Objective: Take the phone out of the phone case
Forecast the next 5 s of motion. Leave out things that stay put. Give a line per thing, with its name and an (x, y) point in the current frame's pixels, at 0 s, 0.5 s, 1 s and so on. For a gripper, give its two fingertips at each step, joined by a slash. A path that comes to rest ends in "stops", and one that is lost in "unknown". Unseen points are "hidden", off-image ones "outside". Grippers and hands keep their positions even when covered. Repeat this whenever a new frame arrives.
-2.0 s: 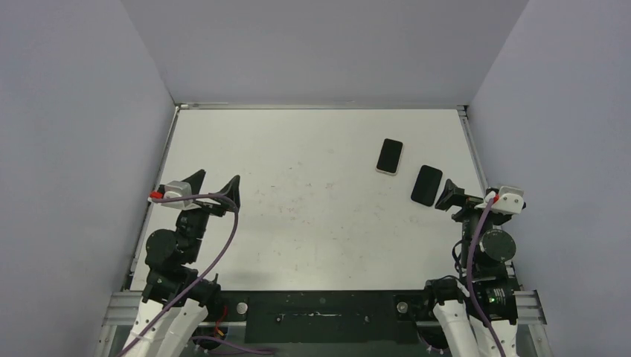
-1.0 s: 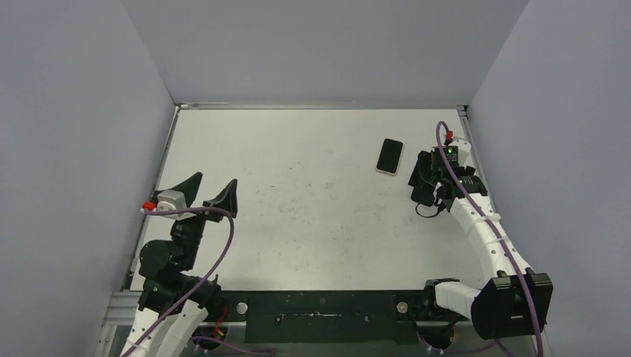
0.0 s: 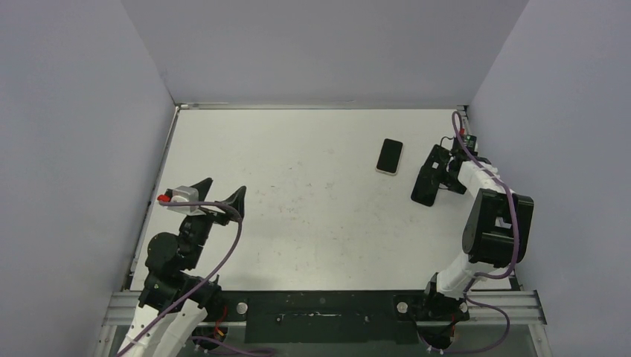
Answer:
black phone in black case: (427, 185) (427, 185) (427, 185) (427, 185) (427, 185) (427, 185) (421, 187) (399, 192) (365, 199) (340, 204) (327, 207)
robot's left gripper: (212, 177)/(244, 184) (213, 180)/(245, 187) (214, 180)/(246, 187) (214, 180)/(245, 187) (214, 180)/(245, 187) (214, 180)/(246, 188) (221, 180)/(252, 188) (249, 188)/(275, 194) (268, 198)/(288, 199) (285, 198)/(301, 197) (300, 196)/(312, 195)
robot's right gripper: (424, 176)/(450, 189) (416, 174)/(442, 184) (415, 174)/(441, 183) (418, 175)/(445, 185) (417, 177)/(443, 186) (416, 180)/(443, 189) (414, 181)/(436, 187) (388, 192)/(408, 196) (350, 196)/(371, 194) (327, 207)/(343, 194) (317, 214)/(329, 196)

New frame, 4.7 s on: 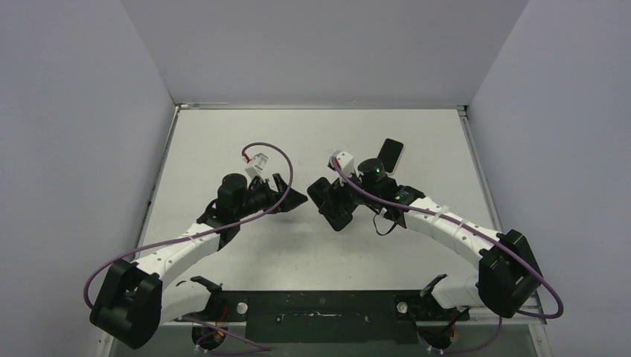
black phone in black case: (331, 205) (323, 208) (316, 207) (310, 199) (305, 190) (304, 184) stops
robot's left gripper: (292, 198)/(306, 197) (304, 195)/(313, 195) (309, 199)/(313, 199) (303, 194)/(304, 194) (296, 180)/(297, 180) (293, 177)/(293, 176) (293, 175)/(293, 174) (293, 174)/(293, 173) (294, 175)/(294, 174) stops
robot's right gripper: (321, 209)/(335, 194) (313, 219)/(323, 200) (309, 218)/(317, 197) (305, 211)/(316, 186) (329, 192)/(348, 172) (327, 200)/(342, 182) (323, 202)/(329, 190) (323, 202)/(325, 198) (321, 207)/(322, 201) (318, 211)/(319, 207) (324, 215)/(332, 193)

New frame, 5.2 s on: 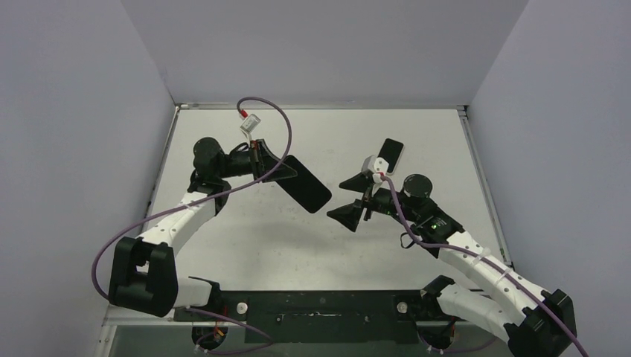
black phone in black case: (303, 183) (301, 185) (304, 198) (308, 201) (311, 194) (312, 186) stops
robot's left gripper: (297, 171)/(297, 172) (298, 174)/(298, 175) (304, 187)/(305, 188) (306, 190)/(306, 192) (295, 177)/(299, 183) (302, 178)/(304, 184) (310, 180)/(310, 181) stops
robot's right gripper: (327, 212)/(339, 185) (330, 219)/(337, 186) (315, 217)/(319, 193) (310, 205)/(310, 202) (314, 198)/(315, 196) (314, 189)/(315, 187) (313, 187)/(313, 185) (318, 200)/(318, 186) (323, 214)/(323, 201) (323, 211)/(323, 205) (320, 217)/(319, 210)

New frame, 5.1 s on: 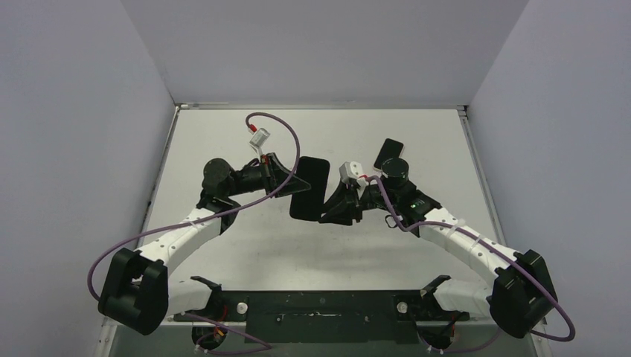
black phone in black case: (310, 188) (309, 183) (308, 178) (306, 176) (302, 178) stops
robot's left gripper: (311, 184)/(311, 184) (311, 178)/(311, 179) (309, 172)/(309, 173) (306, 171)/(307, 171) (300, 173)/(301, 173) stops
robot's right gripper: (318, 219)/(317, 212) (315, 211)/(315, 205) (316, 200)/(318, 197) (320, 194)/(323, 189) (332, 190)/(343, 179) (317, 199)/(326, 193) (316, 194)/(324, 189) (316, 197)/(323, 192) (316, 198)/(322, 193) (314, 198)/(321, 194) (311, 199)/(318, 195)

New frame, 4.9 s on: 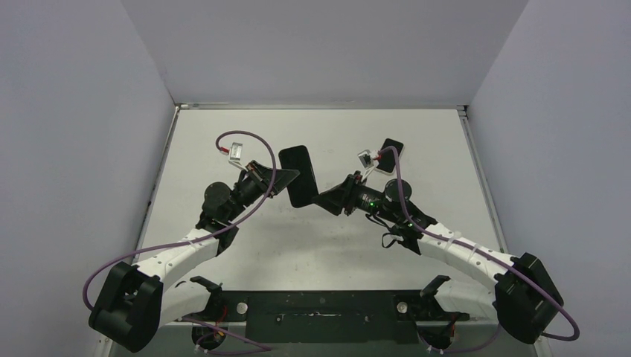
black phone in black case: (299, 177) (296, 173) (296, 176) (296, 179) (296, 180) (296, 181) (293, 179) (294, 182) (299, 196) (303, 203) (302, 205)
robot's left gripper: (298, 171)/(299, 170) (296, 166)/(296, 166) (297, 168)/(298, 168) (295, 170)/(295, 170) (295, 170)/(296, 170) (296, 171)/(297, 171) (292, 169)/(293, 169) (293, 170)/(294, 171) (299, 187)/(300, 187) stops

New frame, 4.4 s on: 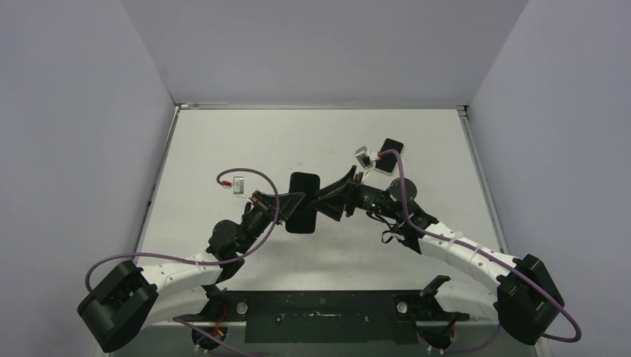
black phone in black case: (303, 203) (302, 204) (302, 206) (311, 201) (309, 204) (307, 203) (299, 190) (290, 177) (293, 178) stops
robot's left gripper: (303, 192)/(303, 192) (300, 190)/(301, 191) (302, 194)/(302, 194) (299, 188)/(300, 190) (304, 190)/(305, 195) (304, 190)/(305, 191) (290, 178)/(291, 178) (278, 167)/(277, 167) (281, 169)/(281, 168) stops
robot's right gripper: (311, 202)/(316, 192) (314, 197)/(321, 190) (313, 203)/(313, 202) (321, 199)/(321, 197) (319, 202)/(319, 200) (316, 198)/(317, 195) (325, 203)/(333, 189) (311, 209)/(317, 195) (303, 204)/(307, 194) (303, 206)/(304, 200) (306, 207)/(308, 201)

